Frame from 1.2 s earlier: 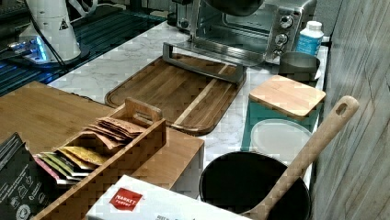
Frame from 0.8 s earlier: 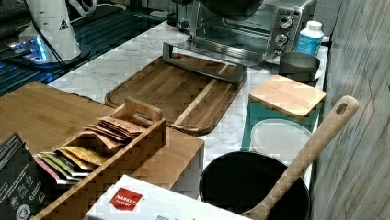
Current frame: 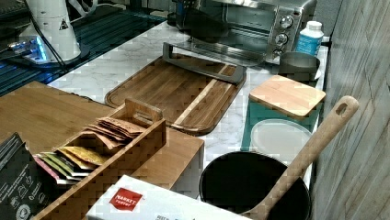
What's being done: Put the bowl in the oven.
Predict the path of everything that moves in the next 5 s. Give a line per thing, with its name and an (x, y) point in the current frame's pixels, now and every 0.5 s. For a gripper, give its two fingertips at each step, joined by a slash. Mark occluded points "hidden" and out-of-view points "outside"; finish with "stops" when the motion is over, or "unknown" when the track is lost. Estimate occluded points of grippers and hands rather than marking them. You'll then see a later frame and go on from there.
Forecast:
black bowl: (204, 26) (207, 30) (214, 30) (228, 22) (236, 17) (237, 21) (237, 27) (237, 32) stops
robot gripper: (182, 29)/(186, 26) (187, 35)/(191, 32) (196, 36)/(201, 32) (212, 29)/(217, 25) (222, 25)/(227, 22) (223, 29)/(227, 26) (222, 35)/(226, 32) (221, 42)/(229, 35) (226, 43)/(245, 26) (238, 33)/(255, 12) (239, 31)/(255, 10)

